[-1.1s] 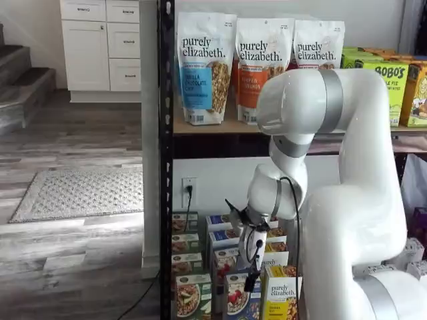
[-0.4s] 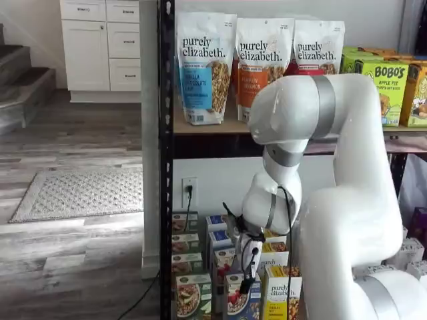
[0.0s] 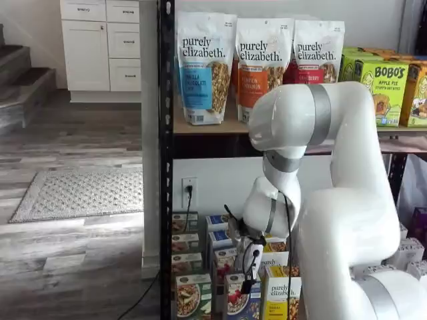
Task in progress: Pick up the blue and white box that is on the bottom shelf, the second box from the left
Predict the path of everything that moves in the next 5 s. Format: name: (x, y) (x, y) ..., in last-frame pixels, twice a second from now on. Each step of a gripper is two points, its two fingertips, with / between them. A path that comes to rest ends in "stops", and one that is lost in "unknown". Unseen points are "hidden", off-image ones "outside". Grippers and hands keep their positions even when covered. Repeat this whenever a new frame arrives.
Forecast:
blue and white oatmeal box: (242, 303) (242, 303) (242, 303) (242, 303) (242, 303) (243, 304) (243, 304) (243, 305) (245, 306) (246, 308) (251, 311)
robot gripper: (243, 293)/(248, 293) (243, 293)/(247, 293) (241, 293)/(246, 294) (243, 297)/(248, 297) (243, 299)/(248, 299) (243, 299)/(247, 299) (242, 299)/(246, 299) (240, 299)/(246, 299) (242, 300)/(247, 301) (244, 302)/(249, 303) (248, 305)/(254, 305)

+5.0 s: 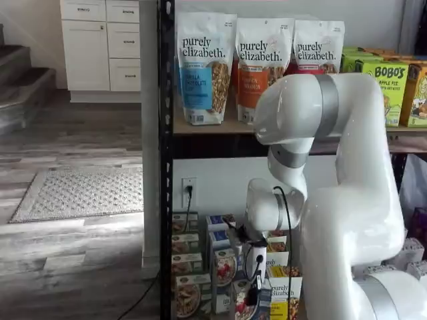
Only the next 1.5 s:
blue and white oatmeal box: (251, 311) (257, 307) (260, 299) (264, 291)
robot gripper: (248, 305)/(254, 305) (252, 301)/(259, 301) (256, 291)/(264, 292) (260, 281)/(268, 282)

